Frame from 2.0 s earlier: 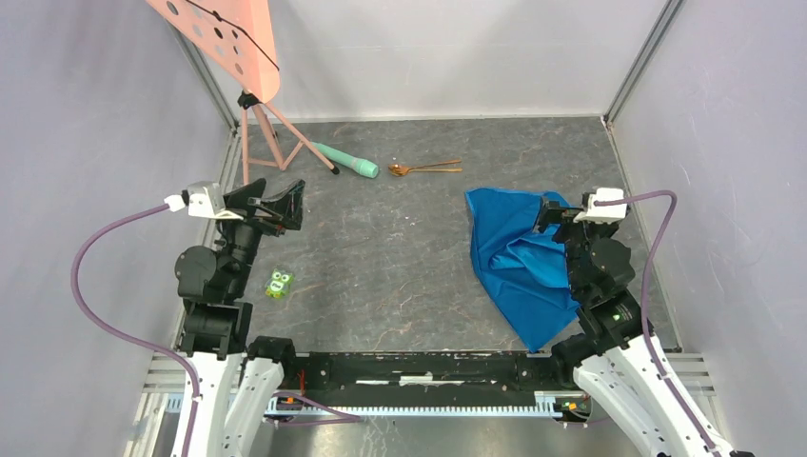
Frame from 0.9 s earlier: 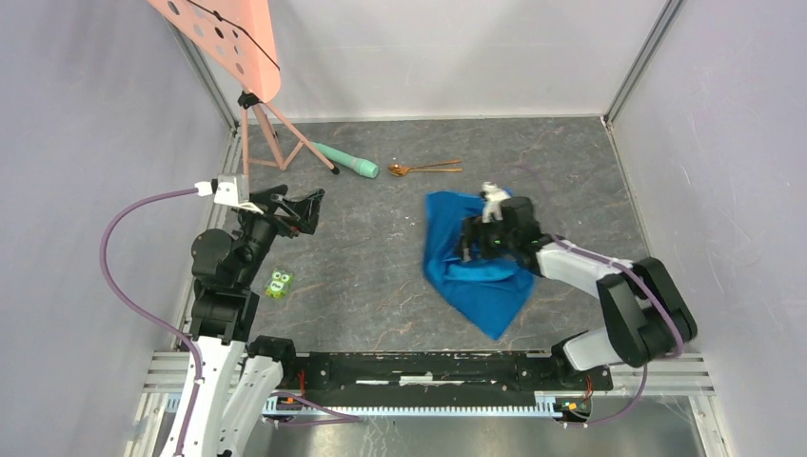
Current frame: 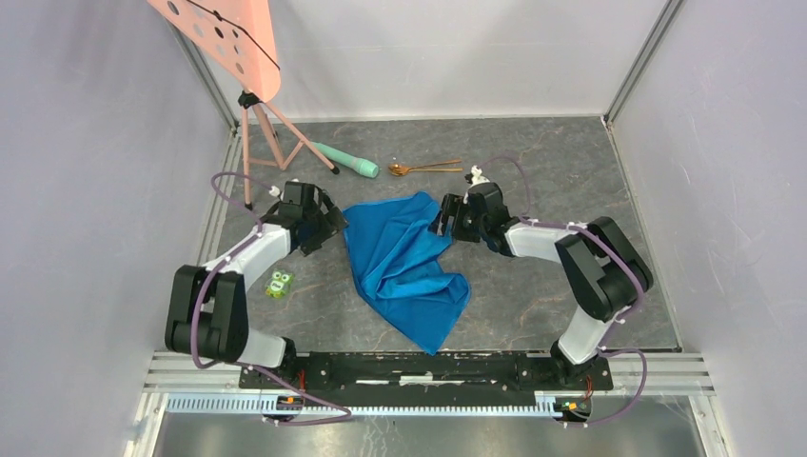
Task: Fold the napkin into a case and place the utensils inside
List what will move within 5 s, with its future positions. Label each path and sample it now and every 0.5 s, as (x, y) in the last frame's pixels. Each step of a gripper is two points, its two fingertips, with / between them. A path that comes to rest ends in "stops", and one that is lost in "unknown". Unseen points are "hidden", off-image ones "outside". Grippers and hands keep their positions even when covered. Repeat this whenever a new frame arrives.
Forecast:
blue cloth napkin: (402, 264) (402, 264) (398, 218) (394, 221) (407, 263) (398, 267) (399, 267) (408, 266) (412, 263) (411, 262) (406, 258)
mint green toy microphone: (345, 159) (345, 159) hidden hidden (345, 155) (352, 148) (356, 141) (360, 137) (360, 137) (358, 139) (356, 142)
robot's left gripper: (322, 243)/(346, 225) (346, 224)/(348, 223) (316, 169)/(316, 169) (280, 169)/(280, 169) (308, 193)/(333, 182) (304, 217)/(332, 202) (340, 245)/(364, 228) (319, 264)/(341, 241) (337, 245)/(360, 226) (350, 241)/(372, 221) (341, 228)/(362, 206)
robot's right gripper: (430, 228)/(452, 232) (436, 224)/(436, 224) (467, 185)/(467, 185) (496, 192)/(496, 192) (513, 193)/(537, 190) (448, 217)/(476, 208) (452, 223)/(481, 215) (495, 227)/(525, 218) (502, 214)/(534, 209) (464, 215)/(491, 209) (465, 210)/(491, 203)

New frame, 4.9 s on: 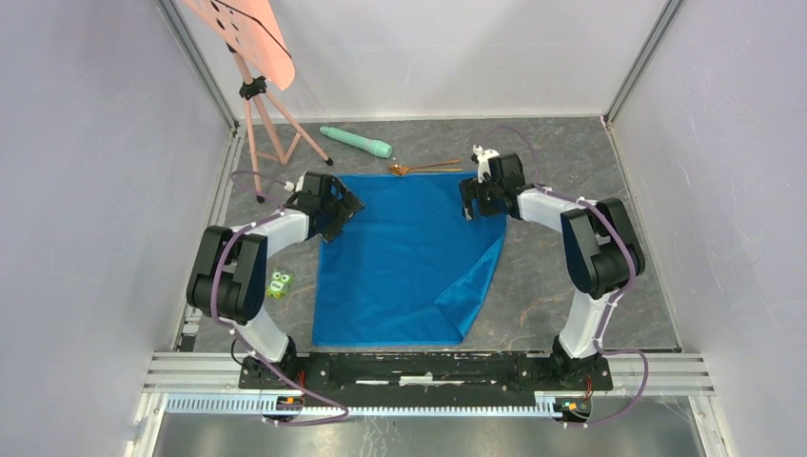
mint green toy microphone: (357, 141) (353, 146) (350, 151) (348, 154) stops
robot's left gripper: (342, 229)/(362, 207) (351, 226)/(373, 207) (346, 263)/(368, 243) (342, 260)/(364, 240) (342, 263)/(363, 243) (341, 265)/(363, 244) (341, 265)/(363, 244) (338, 264)/(360, 244) (338, 264)/(361, 244) (351, 244)/(374, 225) (357, 235)/(379, 215)
robot's right gripper: (465, 212)/(490, 205) (416, 268)/(440, 251) (414, 313)/(435, 298) (477, 314)/(507, 311) (452, 299)/(485, 287) (450, 308)/(481, 291) (442, 303)/(473, 286) (491, 305)/(528, 300) (479, 292)/(514, 289) (468, 227)/(489, 226) (471, 209)/(488, 209)

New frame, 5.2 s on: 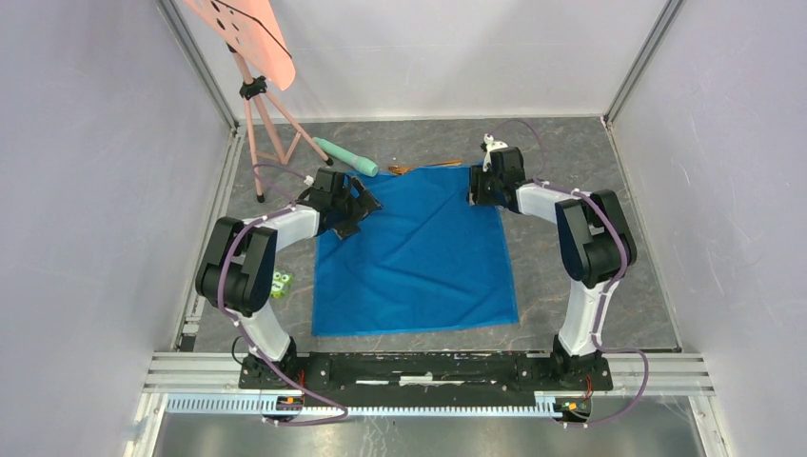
robot's left gripper: (360, 227)/(382, 207) (364, 231)/(386, 213) (355, 252)/(376, 237) (355, 251)/(376, 237) (356, 255)/(377, 241) (354, 262)/(376, 248) (334, 301)/(362, 283) (323, 331)/(339, 317) (321, 336)/(333, 323) (328, 335)/(335, 326) (334, 318)/(334, 318)
robot's right gripper: (470, 198)/(486, 197) (479, 228)/(512, 223) (500, 283)/(524, 294) (504, 316)/(521, 326) (504, 313)/(521, 323) (510, 318)/(517, 322) (508, 306)/(508, 306) (514, 299)/(514, 299) stops

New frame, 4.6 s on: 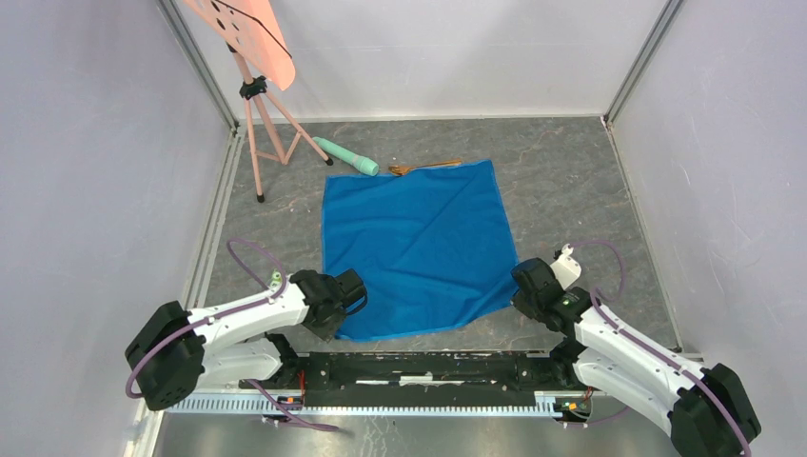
blue cloth napkin: (416, 250) (417, 246) (415, 269) (414, 289) (426, 275) (432, 254) (432, 243) (428, 256) (424, 268) (420, 278) (429, 233)
robot's left gripper: (331, 332)/(334, 327) (336, 307)/(336, 307) (315, 244)/(315, 244) (272, 206)/(272, 206) (316, 178)/(316, 178) (337, 180)/(337, 180) (332, 165)/(332, 165) (269, 179)/(269, 179) (207, 228)/(207, 228) (311, 168)/(311, 168) (339, 175)/(339, 175)
robot's right gripper: (516, 299)/(516, 299) (516, 291)/(516, 291) (520, 243)/(520, 243) (581, 233)/(581, 233) (539, 181)/(539, 181) (528, 187)/(528, 187) (536, 165)/(536, 165) (570, 192)/(570, 192) (609, 239)/(609, 239) (549, 178)/(549, 178) (528, 178)/(528, 178)

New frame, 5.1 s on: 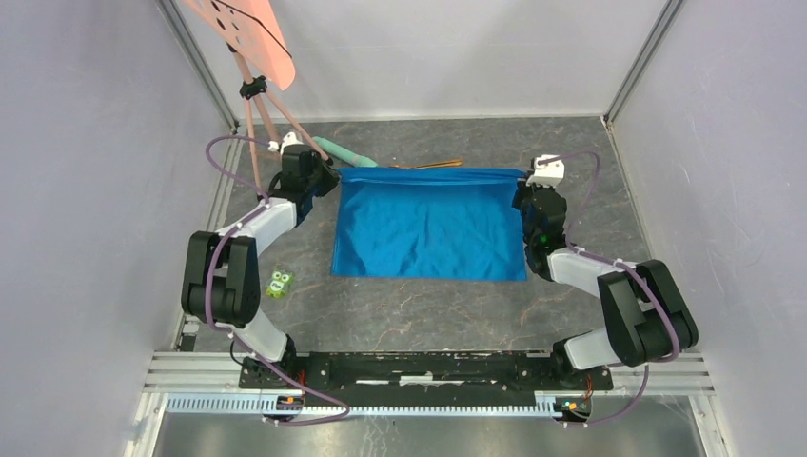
blue cloth napkin: (430, 223) (433, 226) (433, 229) (432, 231) (432, 232) (431, 234) stops
robot's left gripper: (338, 173)/(338, 173) (340, 203)/(340, 203) (344, 242)/(344, 242) (344, 244)/(344, 244) (344, 249)/(344, 249) (343, 251)/(343, 251) (343, 260)/(343, 260) (327, 263)/(341, 252) (342, 269)/(361, 255) (338, 274)/(359, 260) (351, 272)/(371, 257)
robot's right gripper: (526, 176)/(526, 176) (528, 193)/(528, 193) (522, 245)/(522, 245) (523, 252)/(523, 252) (521, 252)/(521, 252) (522, 252)/(522, 252) (522, 256)/(522, 256) (516, 271)/(534, 273) (494, 258)/(517, 258) (501, 269)/(526, 268) (501, 265)/(522, 265)

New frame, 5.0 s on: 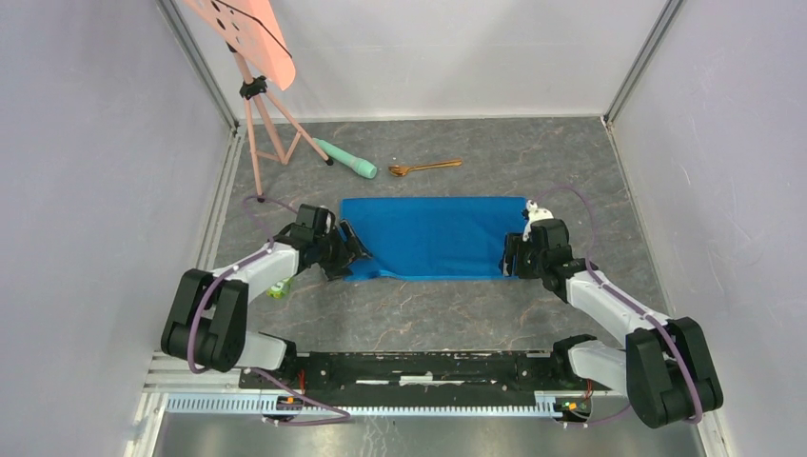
robot's left gripper: (351, 272)/(371, 257) (339, 255)/(363, 237) (357, 212)/(377, 193) (352, 212)/(371, 191) (341, 212)/(361, 191) (345, 205)/(366, 185) (340, 210)/(362, 191) (357, 177)/(385, 166) (362, 180)/(390, 171) stops
robot's right gripper: (501, 265)/(522, 265) (492, 235)/(520, 235) (494, 206)/(515, 212) (490, 200)/(509, 205) (498, 200)/(518, 205) (489, 192)/(509, 197) (499, 193)/(522, 198) (511, 215)/(534, 215) (513, 232)/(529, 230) (513, 235)/(527, 233) (517, 234)/(520, 234)

